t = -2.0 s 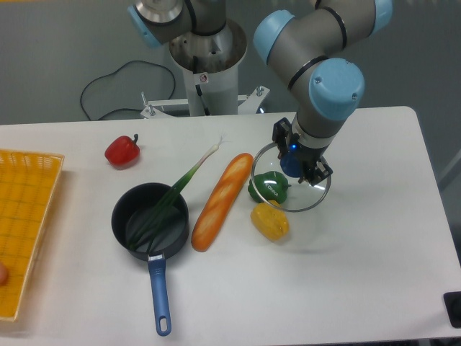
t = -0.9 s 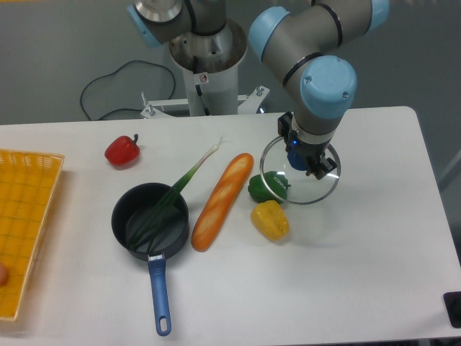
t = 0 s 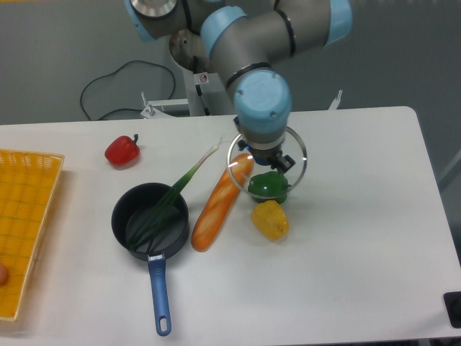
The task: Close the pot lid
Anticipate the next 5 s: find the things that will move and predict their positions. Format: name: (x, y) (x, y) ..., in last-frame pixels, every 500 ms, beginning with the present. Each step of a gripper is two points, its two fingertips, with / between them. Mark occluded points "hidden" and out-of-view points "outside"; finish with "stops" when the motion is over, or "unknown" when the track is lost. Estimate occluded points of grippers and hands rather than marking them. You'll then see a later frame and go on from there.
glass lid with blue knob: (267, 161) (236, 160) (208, 160) (183, 167) (168, 183) (160, 192) (154, 203) (151, 209) (151, 211) (151, 213) (151, 215)
gripper: (270, 159)/(259, 148) (236, 161)/(224, 150) (207, 160)/(195, 149) (181, 168)/(169, 157) (163, 187)/(151, 176) (162, 193)/(150, 183) (155, 202)/(143, 192) (151, 210)/(140, 200) (152, 211)/(141, 202) (153, 214)/(140, 204) (153, 217)/(140, 206)

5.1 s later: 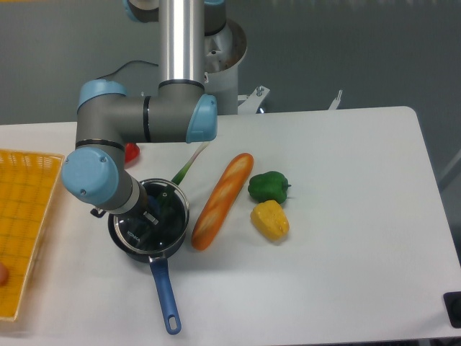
gripper: (153, 217)/(140, 206) (152, 215)/(139, 205) (151, 215)/(138, 204) (151, 217)/(138, 206) (149, 217)/(136, 205) (152, 219)/(132, 201) (153, 219)/(131, 200) (153, 220)/(130, 199) (169, 216)/(139, 190) (219, 202)/(191, 173) (259, 187)/(232, 156)

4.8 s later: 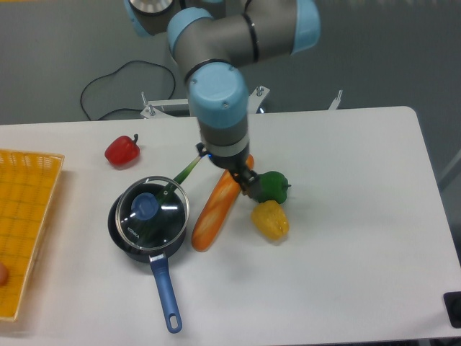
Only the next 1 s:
gripper: (247, 189)/(221, 158) (292, 173)/(267, 141) (323, 157)/(300, 125)

